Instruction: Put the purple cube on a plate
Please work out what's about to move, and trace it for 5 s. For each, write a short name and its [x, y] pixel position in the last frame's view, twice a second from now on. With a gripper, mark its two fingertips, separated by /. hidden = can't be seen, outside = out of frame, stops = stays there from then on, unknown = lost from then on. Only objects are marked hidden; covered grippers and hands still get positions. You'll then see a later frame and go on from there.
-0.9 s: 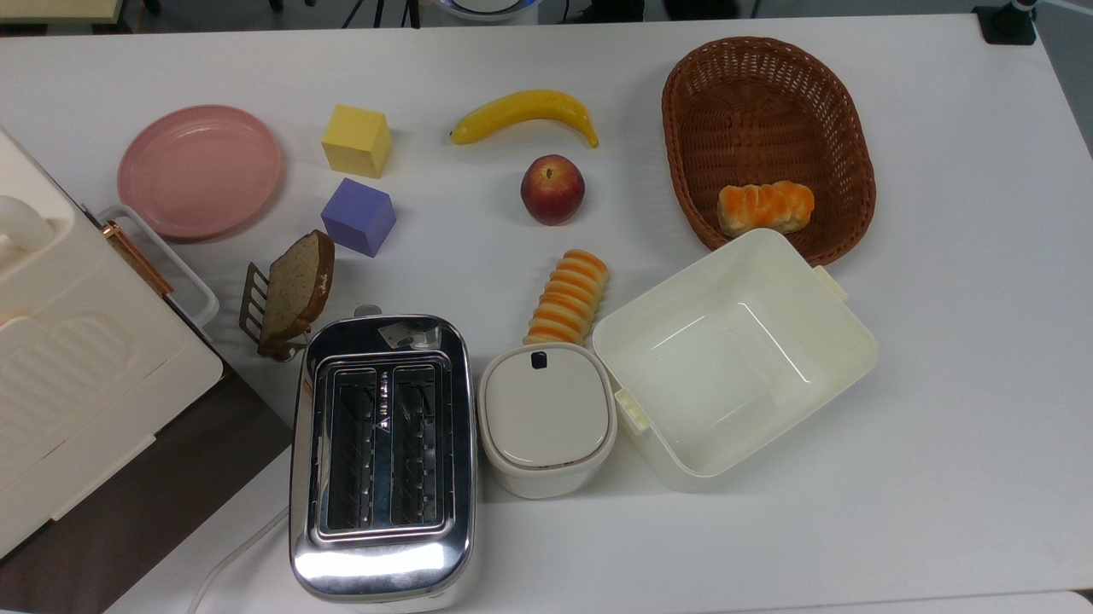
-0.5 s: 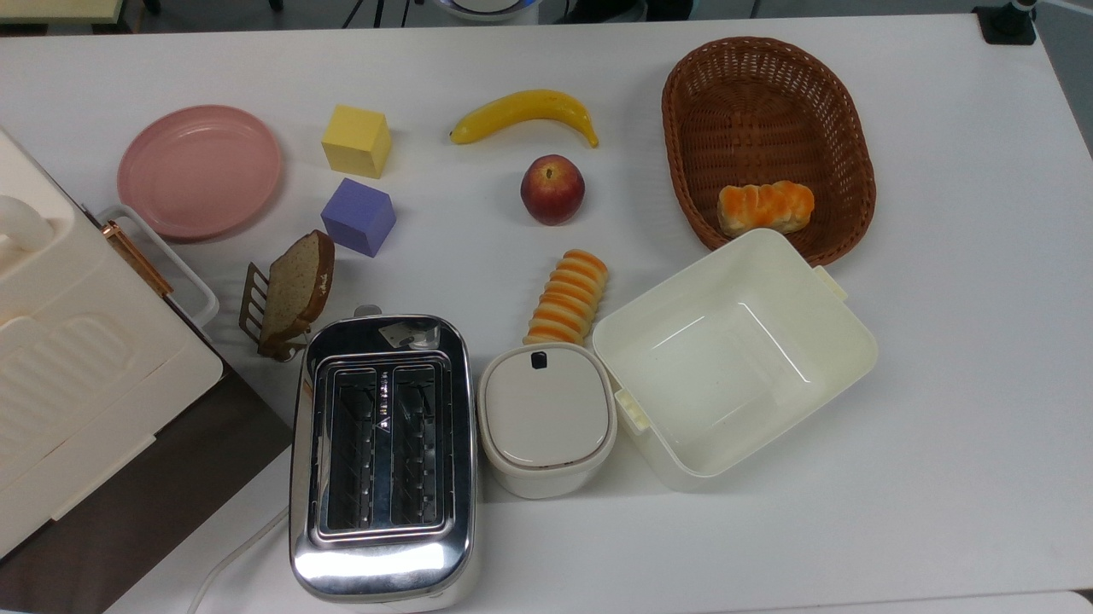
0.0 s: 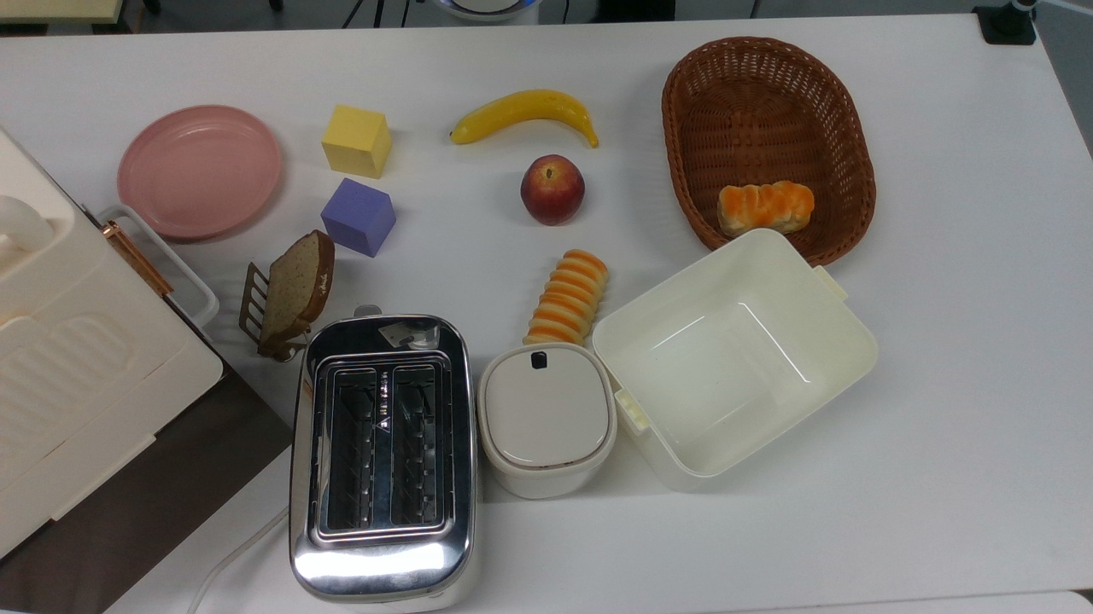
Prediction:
gripper: outside outside outside [332, 30]/[422, 42] [286, 75]/[363, 94] [291, 104]/[364, 123] [273, 131]/[345, 155] [272, 150]/[343, 175] [304, 176]/[376, 197] [312, 192]/[382, 213] [317, 200]/[385, 220]

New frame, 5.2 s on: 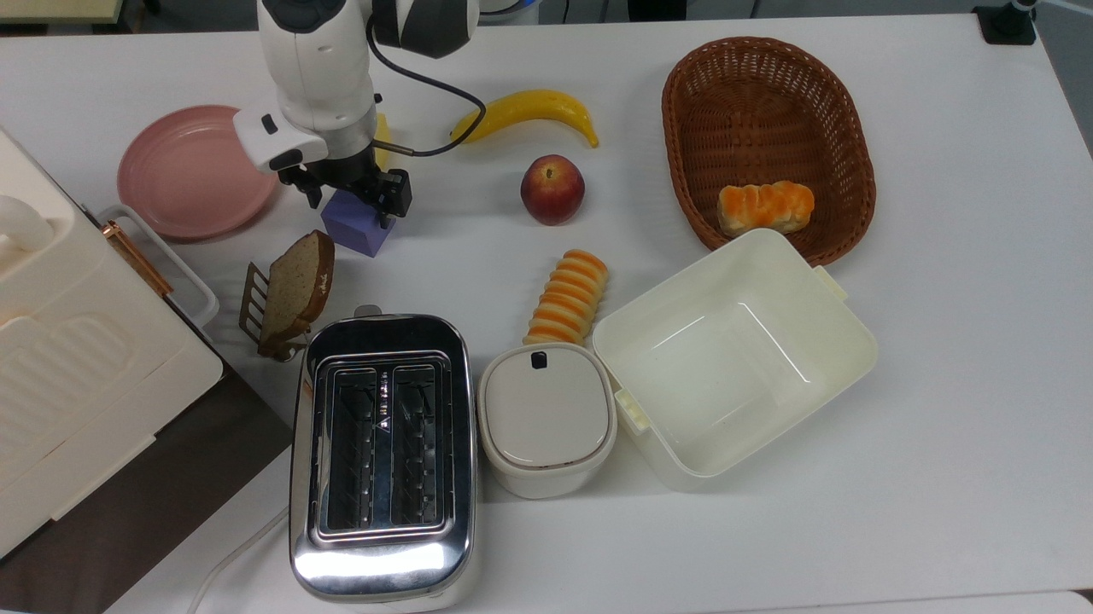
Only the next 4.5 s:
purple cube: [359, 217] [352, 215] [279, 171] [231, 143] [199, 128] [201, 149] [203, 189] stops
gripper: [319, 202]/[384, 221] [331, 210]/[372, 222] [254, 155]/[297, 172] [206, 124]/[245, 145] [174, 108]/[209, 131] [168, 104]/[222, 140] [166, 103]/[225, 142] [178, 35]/[257, 72] [316, 67]/[406, 89] [370, 76]/[463, 91]

